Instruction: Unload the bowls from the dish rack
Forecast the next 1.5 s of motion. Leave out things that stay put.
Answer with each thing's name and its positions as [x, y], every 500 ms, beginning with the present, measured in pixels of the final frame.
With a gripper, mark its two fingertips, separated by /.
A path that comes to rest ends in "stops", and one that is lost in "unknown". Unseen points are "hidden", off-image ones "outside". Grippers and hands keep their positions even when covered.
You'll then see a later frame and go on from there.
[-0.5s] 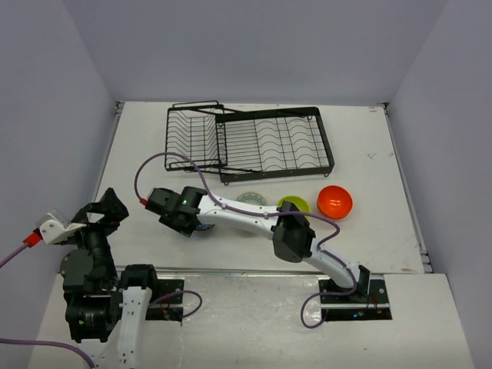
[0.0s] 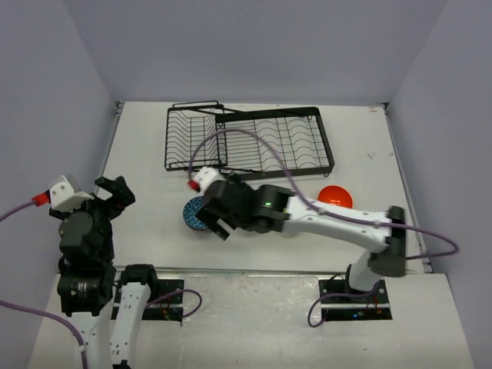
robot's left gripper: [91, 194]/[120, 177] [95, 180]/[129, 167] [95, 186]/[128, 173] [93, 188]/[126, 174]
robot's right gripper: [220, 221]/[241, 196] [381, 179]/[414, 185] [381, 201]/[415, 206] [378, 201]/[413, 206]

